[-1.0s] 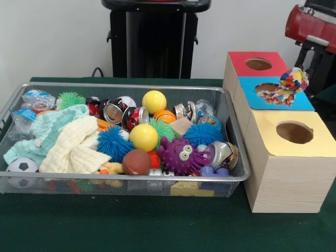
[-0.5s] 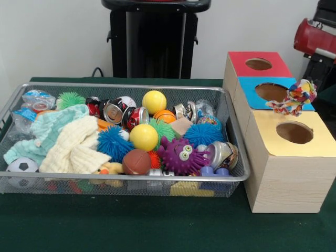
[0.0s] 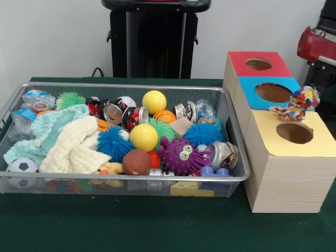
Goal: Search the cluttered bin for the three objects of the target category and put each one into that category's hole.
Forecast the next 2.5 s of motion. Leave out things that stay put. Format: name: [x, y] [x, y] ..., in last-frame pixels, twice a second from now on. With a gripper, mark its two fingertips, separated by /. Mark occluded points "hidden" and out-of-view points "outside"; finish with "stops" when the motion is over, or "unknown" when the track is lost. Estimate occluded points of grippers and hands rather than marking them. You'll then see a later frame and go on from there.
multicoloured crumpled paper: [297, 106] [311, 105] [325, 105] [321, 107] [311, 107] [308, 107]
gripper: [306, 100]/[306, 100] [319, 99]/[319, 99] outside [331, 101]/[331, 101] [317, 102]/[317, 102] [315, 103]/[314, 103]

